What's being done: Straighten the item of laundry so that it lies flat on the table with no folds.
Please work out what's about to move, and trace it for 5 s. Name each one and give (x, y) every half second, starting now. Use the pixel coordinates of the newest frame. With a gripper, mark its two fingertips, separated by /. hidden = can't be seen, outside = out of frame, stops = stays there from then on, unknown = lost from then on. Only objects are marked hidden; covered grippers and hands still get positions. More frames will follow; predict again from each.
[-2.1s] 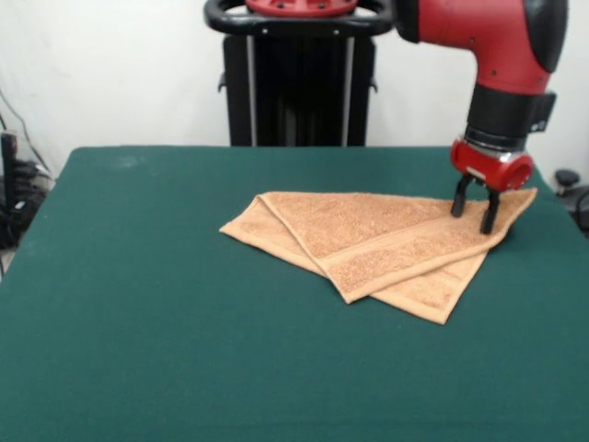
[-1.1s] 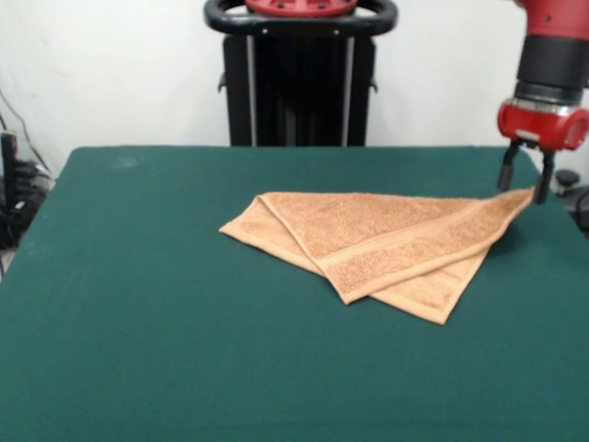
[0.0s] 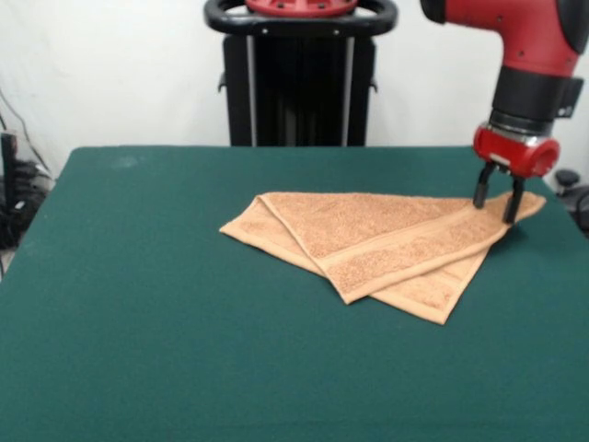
orange towel: (384, 241) (385, 241) (386, 241) (387, 241) (387, 241) (389, 237) (383, 235) (367, 240) (359, 244) (357, 242) (362, 244)
gripper: (501, 217)/(480, 205) (506, 222)/(485, 210) (507, 223)/(486, 211) (496, 217)/(496, 217) (496, 216)/(496, 216) (496, 190)/(496, 190) (447, 166)/(447, 166) (385, 170)/(385, 170) (348, 168)/(348, 168) (345, 165)/(345, 165) (374, 184)/(374, 184)

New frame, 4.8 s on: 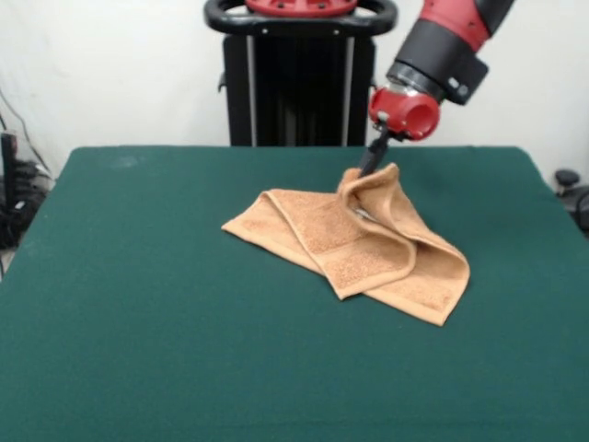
orange towel: (360, 244) (366, 243) (377, 239) (386, 234) (388, 233) (387, 239) stops
gripper: (358, 174)/(358, 174) (403, 189)/(403, 189) (446, 180)/(446, 180) (476, 162)/(476, 162) (484, 159)/(479, 157) (482, 160)/(463, 153) (426, 144)/(412, 134) (350, 142)/(341, 134) (322, 194)/(314, 184) (311, 253)/(303, 239) (306, 285)/(299, 269)

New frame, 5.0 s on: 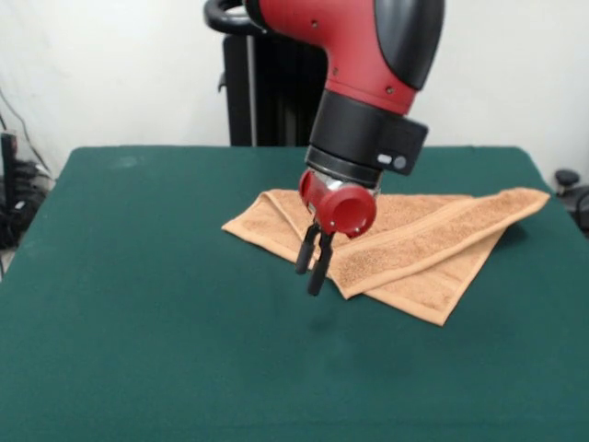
gripper: (306, 285)/(299, 269) (315, 300)/(307, 283) (341, 312)/(333, 294) (364, 304)/(354, 285) (364, 279)/(354, 259) (340, 281)/(333, 261) (338, 283)/(331, 263) (337, 284)/(330, 263) (332, 272)/(332, 272) (333, 271)/(333, 271) (348, 252)/(348, 252)

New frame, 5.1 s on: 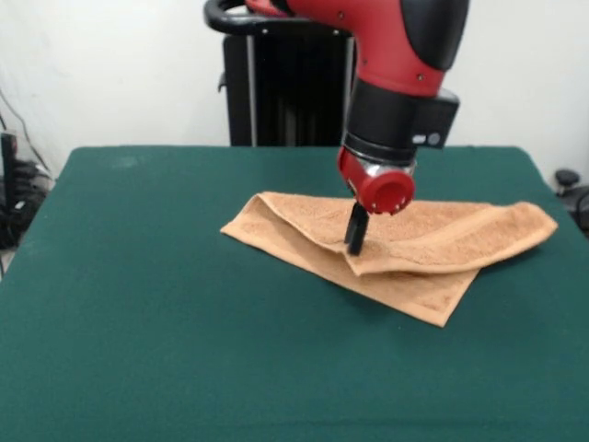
orange towel: (388, 245) (388, 246) (387, 246) (387, 237) (389, 227) (387, 223) (384, 214) (375, 217) stops
gripper: (348, 246)/(348, 246) (325, 237)/(325, 237) (340, 209)/(340, 209) (391, 178)/(391, 178) (418, 153)/(418, 153) (367, 147)/(367, 147) (321, 110)/(321, 110) (330, 82)/(330, 82) (343, 95)/(330, 82) (344, 94)/(327, 83) (312, 92)/(296, 80)

